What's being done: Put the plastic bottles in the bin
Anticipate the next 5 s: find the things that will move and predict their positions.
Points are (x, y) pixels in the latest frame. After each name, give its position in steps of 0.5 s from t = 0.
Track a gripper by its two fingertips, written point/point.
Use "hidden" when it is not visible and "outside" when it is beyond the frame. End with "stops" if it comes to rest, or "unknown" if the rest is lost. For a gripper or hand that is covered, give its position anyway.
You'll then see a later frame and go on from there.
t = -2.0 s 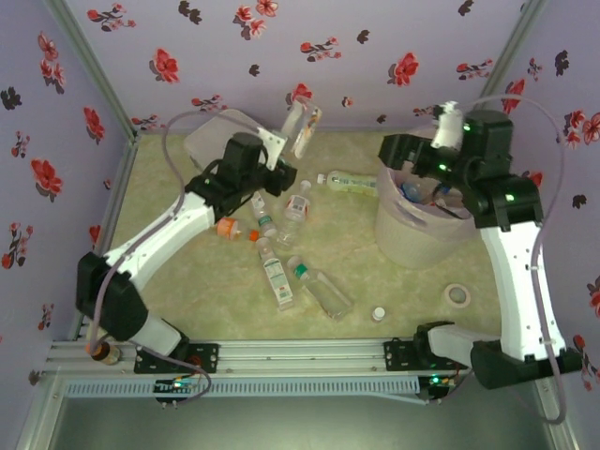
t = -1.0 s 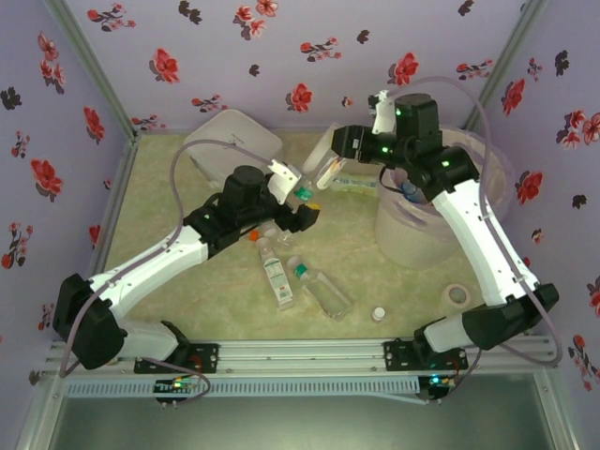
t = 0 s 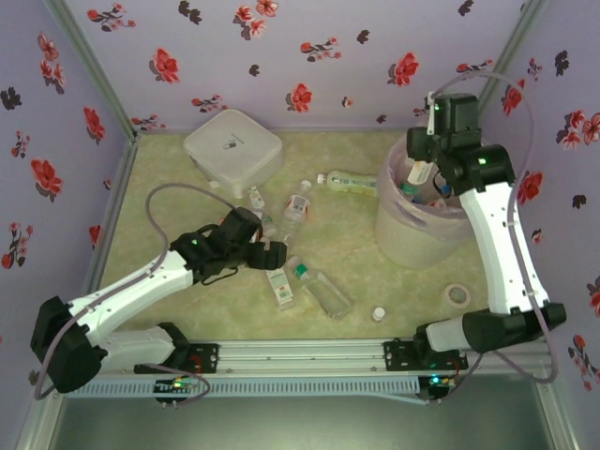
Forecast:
square bottle with colorful label: (421, 168) (415, 182) (415, 179) (415, 177) (415, 174) (415, 174) hidden hidden hidden (417, 174) (423, 172)
square bottle with white and green label: (276, 276) (276, 276) (274, 276) (272, 276) (269, 273) (269, 250) (289, 201) (300, 202) (318, 186) (392, 140) (418, 154)
robot's left gripper: (248, 248)/(281, 252) (253, 264)/(286, 267) (256, 271)/(289, 274) (258, 283)/(290, 284) (255, 293)/(278, 294) (254, 268)/(273, 271) (275, 221)/(291, 229) (284, 219)/(298, 228) (279, 212)/(306, 229) (273, 213)/(302, 227) (273, 215)/(302, 228)
robot's right gripper: (419, 137)/(443, 136) (419, 158)/(439, 163) (424, 154)/(446, 165) (438, 154)/(471, 169) (427, 146)/(456, 160) (412, 143)/(434, 154) (325, 164)/(345, 165) (305, 174)/(321, 174) (312, 164)/(323, 164) (435, 108)/(452, 110) (444, 132)/(461, 134)

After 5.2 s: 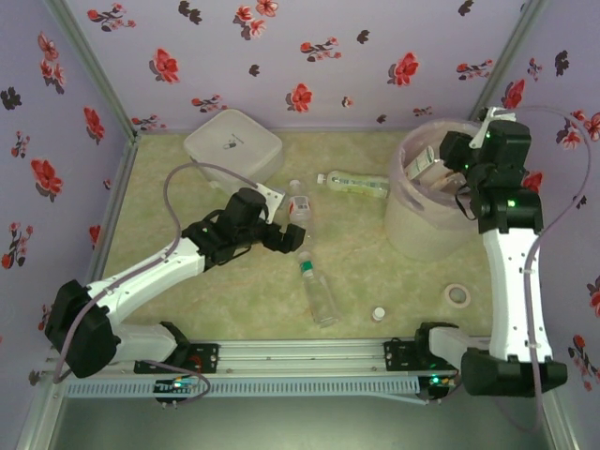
square bottle with colorful label: (426, 172) (416, 170) (407, 170) stops
square bottle with white and green label: (430, 160) (422, 167) (416, 176) (424, 190) (433, 203) (437, 207) (438, 207) (438, 207) (438, 207) (439, 207) (442, 205)
clear bottle with orange cap and label: hidden hidden hidden hidden hidden hidden (231, 228) (229, 229) (225, 232) (230, 226) (254, 207)
white bin with plastic liner: (447, 189) (438, 193) (429, 198) stops
robot's left gripper: (272, 217)/(301, 230) (271, 219)/(300, 232) (268, 219)/(298, 230) (266, 219)/(295, 230) (265, 223)/(295, 233) (253, 222)/(284, 227) (221, 235)/(249, 216) (226, 246)/(242, 223) (227, 247)/(237, 231) (223, 240)/(234, 226) (255, 207)/(269, 204)
robot's right gripper: (453, 138)/(468, 143) (438, 135)/(449, 141) (435, 139)/(445, 146) (456, 158)/(468, 165) (450, 170)/(475, 185) (457, 169)/(477, 181) (440, 160)/(460, 171) (433, 164)/(455, 174) (433, 171)/(455, 180) (410, 171)/(431, 178) (324, 170)/(342, 171)

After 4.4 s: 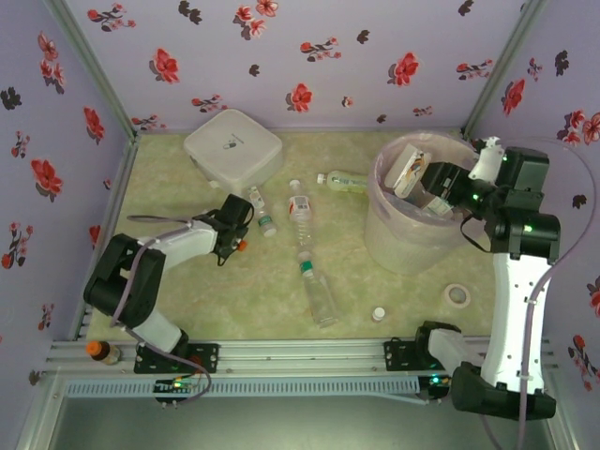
square bottle with colorful label: (408, 172) (408, 172) (408, 172) hidden hidden (408, 172) (408, 172) (396, 183) stops
clear bottle with orange cap and label: (223, 232) (248, 212) (272, 192) (294, 181) (315, 175) (444, 134) (468, 157) (449, 178) (442, 180) (436, 181) (435, 181)
robot's left gripper: (225, 246)/(235, 231) (241, 213)/(255, 206) (283, 200)/(294, 203) (294, 201)/(304, 205) (293, 199)/(309, 206) (251, 206)/(279, 199) (234, 220)/(264, 207) (235, 223)/(265, 211) (238, 225)/(267, 213) (241, 227)/(269, 213) (246, 225)/(272, 211)
robot's right gripper: (426, 171)/(448, 180) (346, 167)/(364, 168) (288, 176)/(310, 177) (281, 167)/(299, 168) (294, 162)/(308, 163) (440, 108)/(467, 110) (450, 129)/(476, 126) (428, 156)/(450, 152) (427, 156)/(463, 157) (439, 148)/(477, 158) (427, 152)/(460, 162)

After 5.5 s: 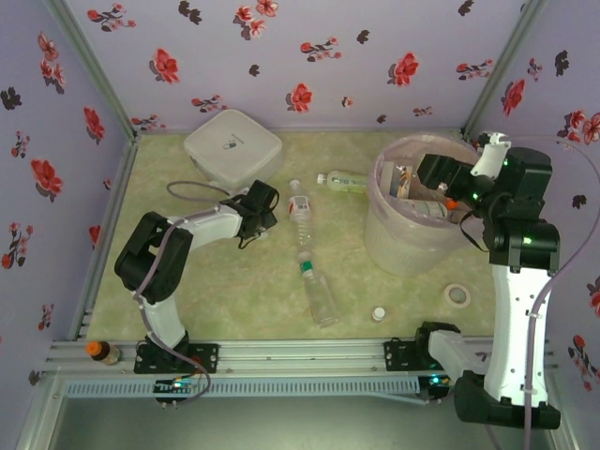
clear bottle with orange cap and label: (435, 181) (435, 181) (436, 179) (438, 176) (438, 177) (436, 178) (435, 180) (429, 185) (422, 190) (420, 192) (418, 192)
small labeled bottle with green neck: (254, 212) (253, 203) (265, 188) (289, 184) (310, 177) (375, 147) (422, 143) (401, 179) (402, 192) (404, 199) (404, 201)
robot's left gripper: (251, 226)/(266, 218) (253, 224)/(264, 220) (262, 208)/(273, 207) (286, 202)/(296, 206) (290, 203)/(299, 209) (277, 198)/(304, 209) (274, 207)/(303, 214) (274, 211)/(303, 218) (277, 210)/(306, 216) (278, 212)/(307, 217) (279, 222)/(309, 222)
robot's right gripper: (427, 159)/(460, 169) (419, 163)/(445, 172) (344, 158)/(362, 161) (300, 160)/(326, 164) (294, 162)/(308, 164) (349, 122)/(364, 123) (422, 120)/(445, 122) (394, 156)/(414, 158) (398, 173)/(417, 178) (416, 156)/(443, 163) (414, 176)/(427, 179)

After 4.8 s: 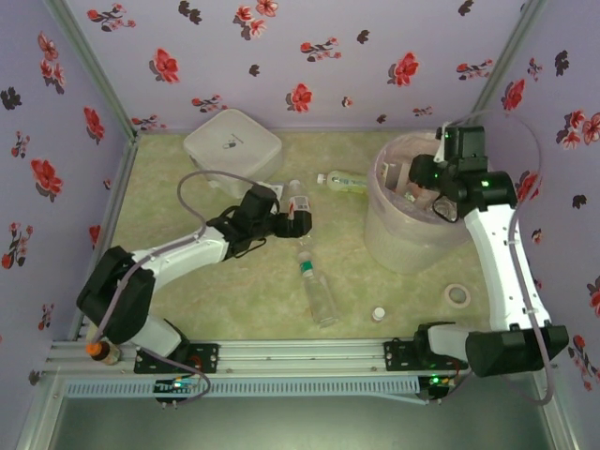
water bottle with red and white label: (301, 216) (301, 216) (299, 216) (292, 205) (300, 202) (312, 199) (324, 197) (324, 196) (368, 157) (391, 154) (406, 163)
robot's left gripper: (279, 217)/(308, 219) (284, 229)/(314, 229) (288, 239)/(310, 239) (284, 236)/(301, 237) (299, 209)/(314, 214) (315, 216)/(326, 225) (317, 220)/(326, 230) (315, 218)/(325, 230) (293, 208)/(315, 222) (289, 207)/(312, 219) (283, 213)/(307, 224)
robot's right gripper: (418, 168)/(432, 171) (418, 168)/(442, 175) (416, 172)/(445, 181) (421, 166)/(451, 174) (368, 165)/(394, 167) (331, 165)/(358, 166) (329, 157)/(343, 159) (331, 155)/(340, 157) (375, 121)/(385, 123) (473, 110)/(489, 114) (458, 133)/(466, 140)

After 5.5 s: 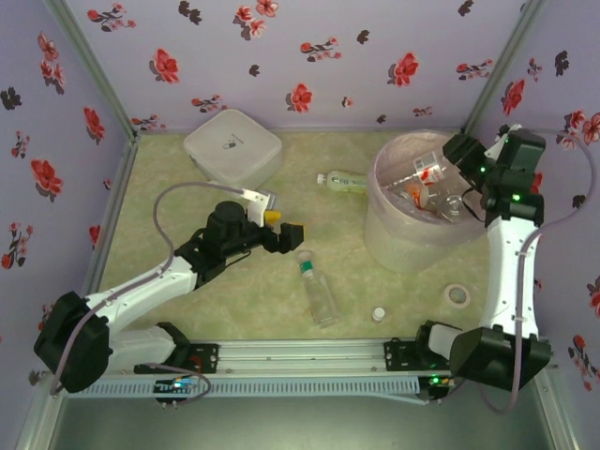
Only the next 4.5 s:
unlabeled clear bottle with green neck: (318, 292) (318, 292) (318, 292) (318, 292) (308, 286) (299, 281) (292, 274) (290, 264) (281, 259) (283, 236)
robot's left gripper: (281, 215)/(305, 226) (281, 219)/(305, 229) (278, 226)/(305, 228) (295, 268)/(329, 263) (293, 288)/(327, 284) (297, 293)/(318, 289) (279, 265)/(297, 262) (270, 257)/(303, 259) (266, 274)/(294, 277) (278, 252)/(296, 256)
robot's right gripper: (451, 144)/(467, 160) (472, 136)/(487, 146) (456, 155)/(466, 162) (458, 141)/(491, 161) (459, 140)/(493, 160) (458, 140)/(492, 159) (456, 140)/(488, 158) (454, 139)/(487, 157) (453, 138)/(485, 156) (444, 136)/(470, 152)

